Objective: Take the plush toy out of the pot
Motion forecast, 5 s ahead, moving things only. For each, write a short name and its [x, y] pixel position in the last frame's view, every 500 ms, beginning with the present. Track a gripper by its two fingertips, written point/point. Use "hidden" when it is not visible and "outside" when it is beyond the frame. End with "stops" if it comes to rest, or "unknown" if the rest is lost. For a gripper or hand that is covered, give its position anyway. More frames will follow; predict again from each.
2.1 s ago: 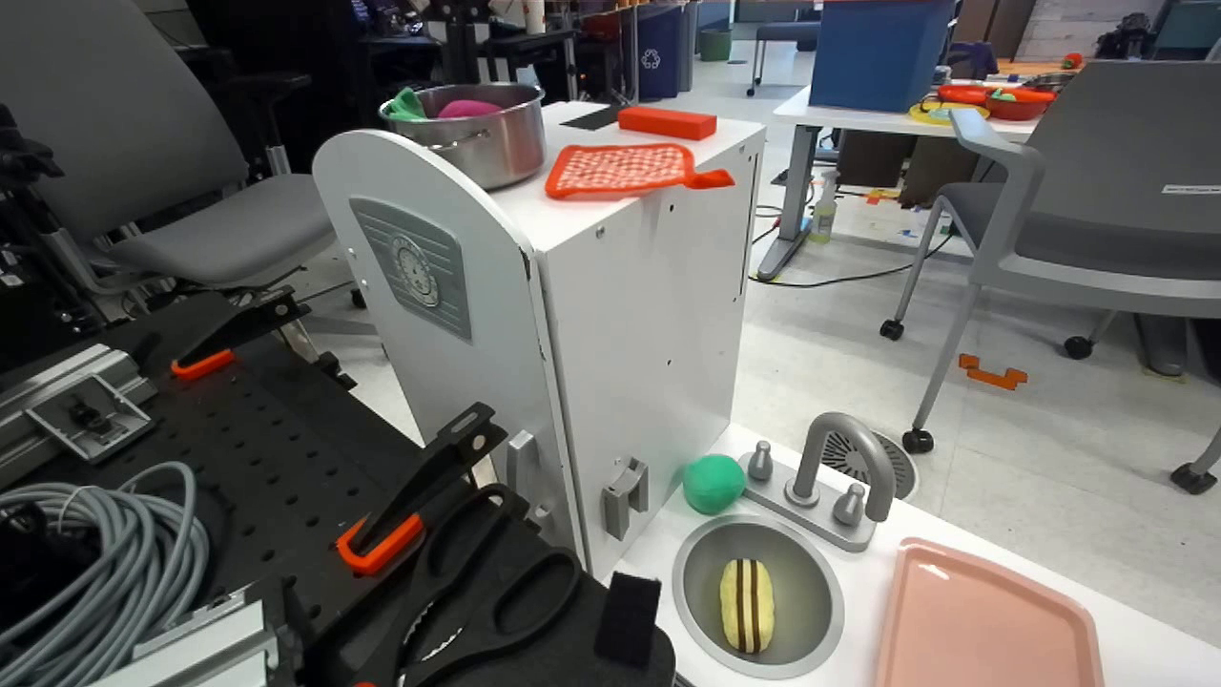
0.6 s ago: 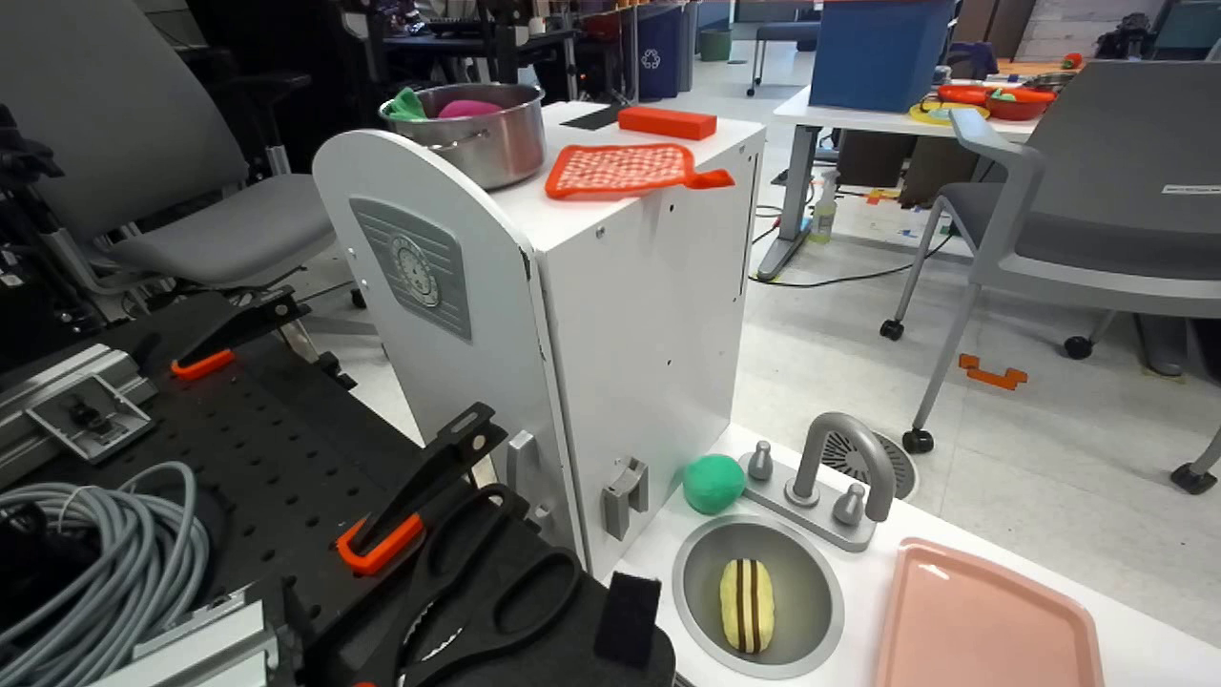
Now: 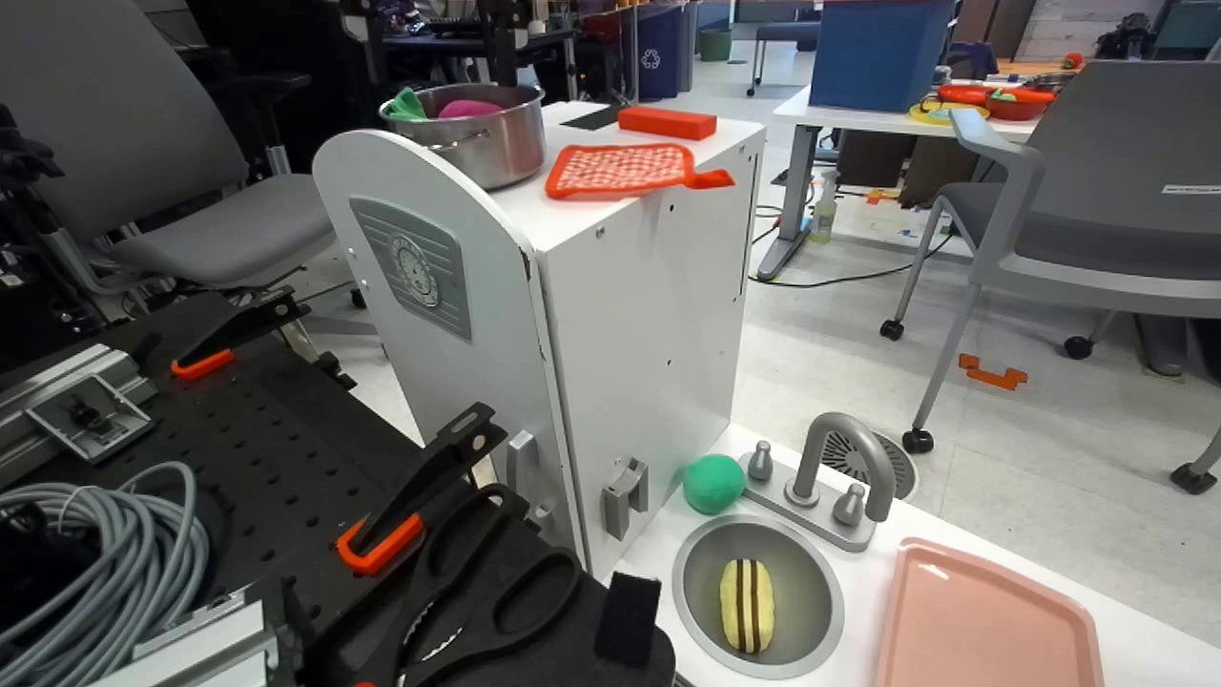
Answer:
black robot gripper: [374, 94]/[506, 88] [378, 111]/[507, 105] [384, 118]/[507, 109] [393, 114]/[511, 107] [396, 113]/[510, 104] [396, 113]/[508, 103] [394, 113]/[507, 103] [393, 113]/[506, 103] [393, 113]/[506, 103] [401, 117]/[502, 108] [414, 124]/[496, 116]

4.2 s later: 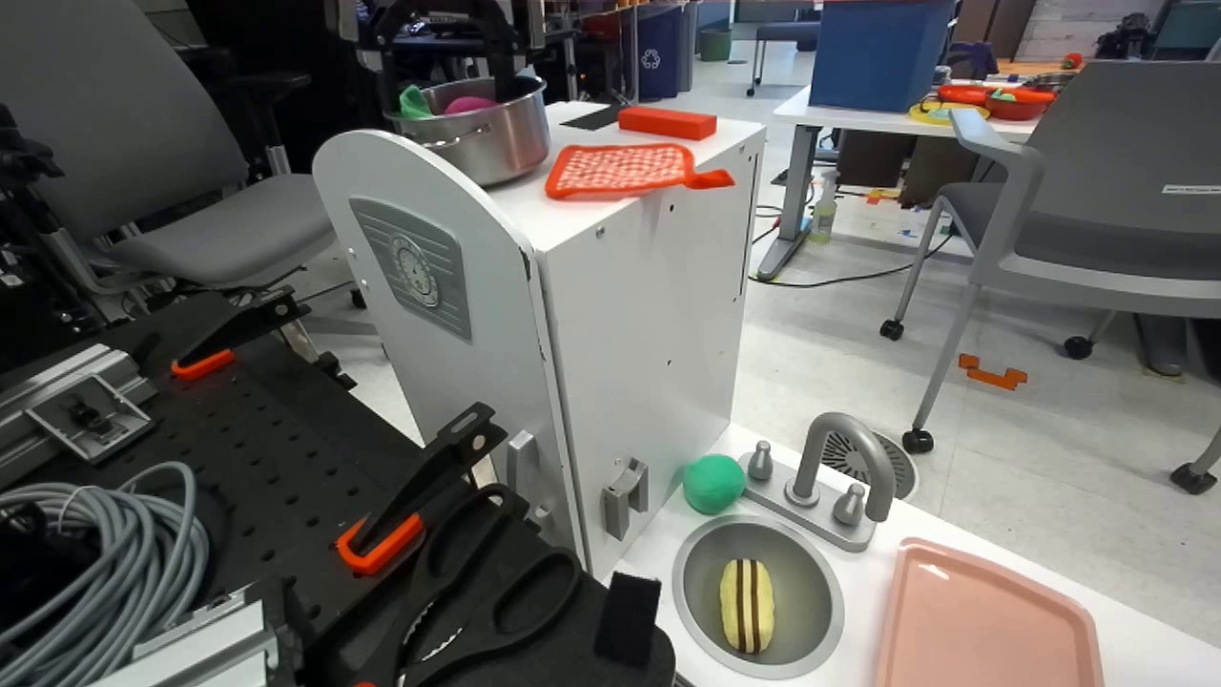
magenta plush radish with green leaves: [458, 116] [456, 121] [455, 125] [454, 129] [453, 131] [452, 132] [451, 127] [450, 115] [454, 99] [429, 32] [433, 2]
black robot gripper: [393, 113]/[506, 103] [406, 120]/[500, 111] [419, 127]/[494, 119] [428, 132]/[490, 125] [441, 135]/[481, 130] [457, 137]/[470, 135] [459, 127]/[472, 125] [459, 105]/[472, 104] [456, 84]/[469, 82] outside outside

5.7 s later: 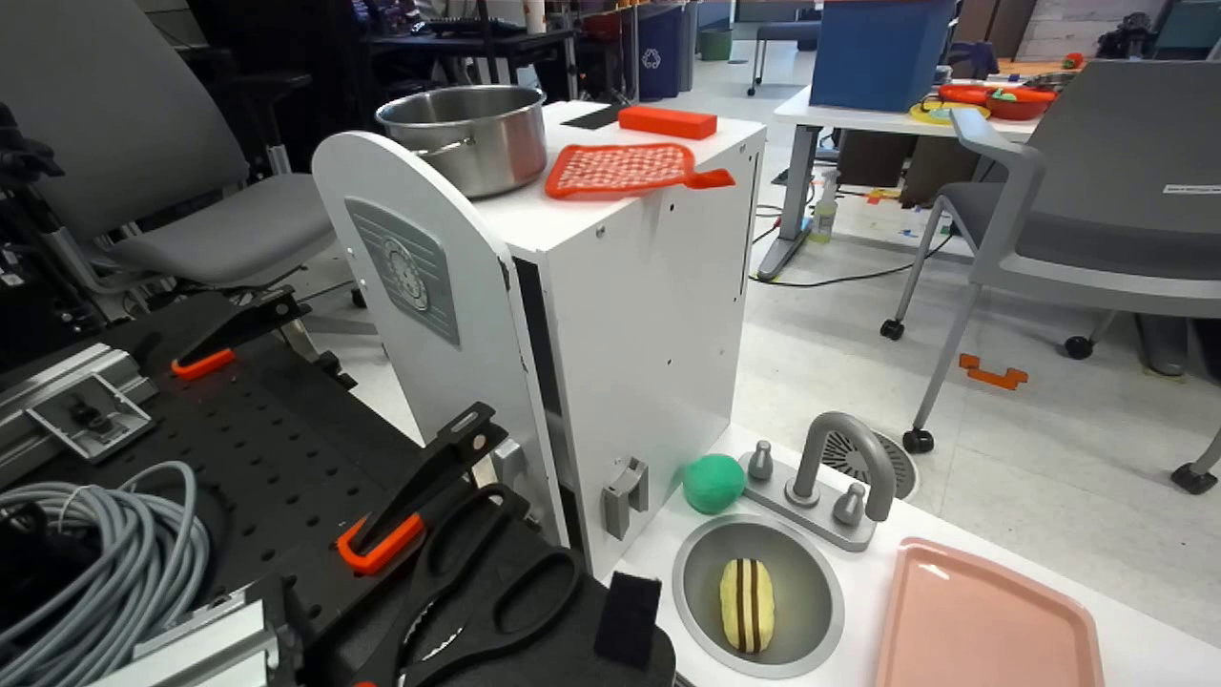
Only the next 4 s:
magenta plush radish with green leaves: hidden hidden hidden [588, 22] [618, 90] [638, 137] [643, 149] stops

